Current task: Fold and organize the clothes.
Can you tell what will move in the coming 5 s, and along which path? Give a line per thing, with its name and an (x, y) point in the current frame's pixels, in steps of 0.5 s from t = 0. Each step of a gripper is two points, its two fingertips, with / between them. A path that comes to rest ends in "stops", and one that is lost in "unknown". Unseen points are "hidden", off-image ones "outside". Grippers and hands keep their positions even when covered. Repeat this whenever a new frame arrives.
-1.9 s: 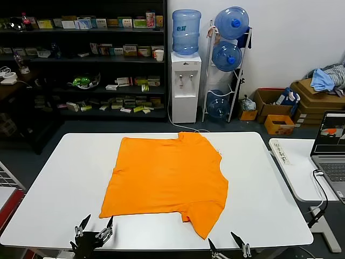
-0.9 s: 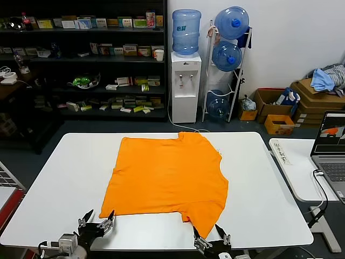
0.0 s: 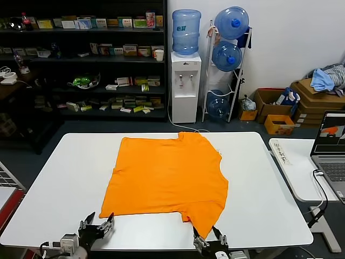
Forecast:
left gripper: (95, 212)/(113, 212) (101, 211)/(107, 212) (103, 207)/(108, 207) (106, 204)/(109, 203) (108, 198)/(111, 197) (113, 182)/(116, 182) (112, 179)/(118, 179) (107, 184)/(118, 184) (101, 189)/(118, 190) stops
right gripper: (193, 227)/(212, 226) (199, 228)/(206, 228) (205, 221)/(210, 222) (211, 215)/(214, 215) (214, 205)/(217, 206) (208, 183)/(210, 184) (206, 179)/(212, 179) (208, 187)/(219, 185) (210, 194)/(226, 191) (210, 200)/(229, 196) (212, 202)/(229, 200)

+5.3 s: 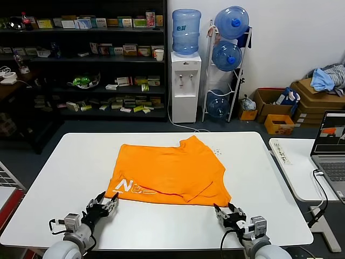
orange T-shirt: (169, 174) (170, 176) (170, 178) (171, 186) (172, 193) (173, 198) stops
left gripper: (106, 191)/(119, 192) (106, 194)/(113, 195) (106, 197)/(108, 197) (103, 197)/(108, 197) (99, 196)/(109, 196) (100, 182)/(113, 182) (106, 158)/(122, 156) (111, 162)/(126, 161) (116, 162)/(127, 162) (121, 162)/(128, 162) (123, 162)/(127, 162)
right gripper: (213, 203)/(228, 202) (219, 205)/(227, 204) (224, 206)/(226, 207) (225, 205)/(232, 204) (226, 204)/(237, 202) (220, 185)/(235, 184) (204, 151)/(221, 150) (192, 151)/(204, 149) (193, 153)/(202, 151) (195, 154)/(200, 152) (196, 154)/(199, 153)

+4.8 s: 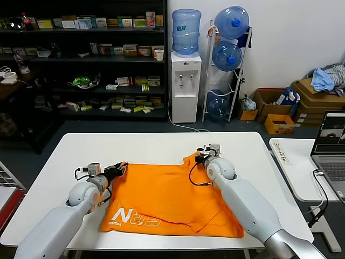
orange T-shirt: (173, 198) (172, 197) (171, 196) (170, 198) (172, 202) (173, 207) (173, 208) (173, 208) (174, 208) (175, 208) (153, 206)
left gripper: (123, 162)/(128, 163) (122, 160)/(125, 160) (119, 160)/(121, 160) (115, 165)/(119, 165) (112, 174)/(119, 175) (108, 182)/(119, 184) (104, 191)/(119, 192) (102, 198)/(119, 199) (108, 202)/(118, 202) (114, 205)/(116, 204) (93, 197)/(96, 196)
right gripper: (196, 155)/(198, 153) (197, 153)/(200, 152) (204, 155)/(206, 154) (210, 162)/(215, 162) (214, 173)/(223, 172) (218, 184)/(230, 182) (223, 187)/(240, 185) (228, 185)/(250, 184) (231, 181)/(253, 181) (234, 178)/(257, 178) (233, 175)/(255, 175)

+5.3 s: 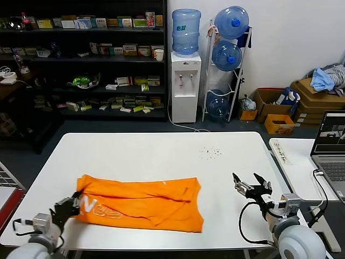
orange T-shirt: (140, 204) (93, 197) (110, 199) (118, 200) (119, 201) (119, 201) (119, 201) (119, 201) (119, 201) (119, 201) (122, 199)
left gripper: (80, 192)/(83, 190) (37, 180)/(39, 179) (81, 186)/(84, 185) (110, 184)/(113, 184) (122, 182)/(128, 181) (107, 184)/(120, 182) (85, 190)/(104, 188) (81, 194)/(98, 193) (86, 195)/(99, 194) (91, 195)/(99, 194) (97, 191)/(100, 190)
right gripper: (232, 173)/(254, 173) (228, 170)/(249, 170) (227, 171)/(248, 171) (226, 172)/(247, 172) (226, 172)/(247, 173) stops

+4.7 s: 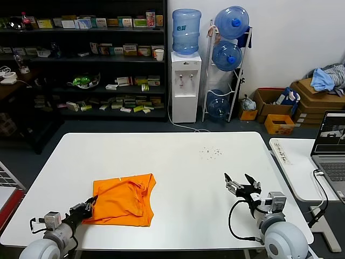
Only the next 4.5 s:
orange T-shirt: (121, 201) (122, 199) (105, 194) (70, 186) (59, 184) (81, 187) (120, 190) (141, 193) (151, 195) (156, 197)
left gripper: (95, 196)/(98, 195) (99, 188)/(101, 187) (84, 179)/(86, 179) (51, 169)/(54, 169) (51, 166)/(54, 166) (91, 172)/(94, 172) (138, 178)/(141, 178) (145, 179)/(152, 178) (125, 176)/(138, 175) (113, 175)/(130, 173)
right gripper: (224, 173)/(245, 174) (224, 173)/(244, 174) (223, 172)/(243, 173) (222, 171)/(242, 172) (222, 171)/(242, 172) (222, 172)/(242, 174) (223, 176)/(242, 178) (223, 174)/(243, 175) (224, 169)/(245, 168) (225, 166)/(246, 164)

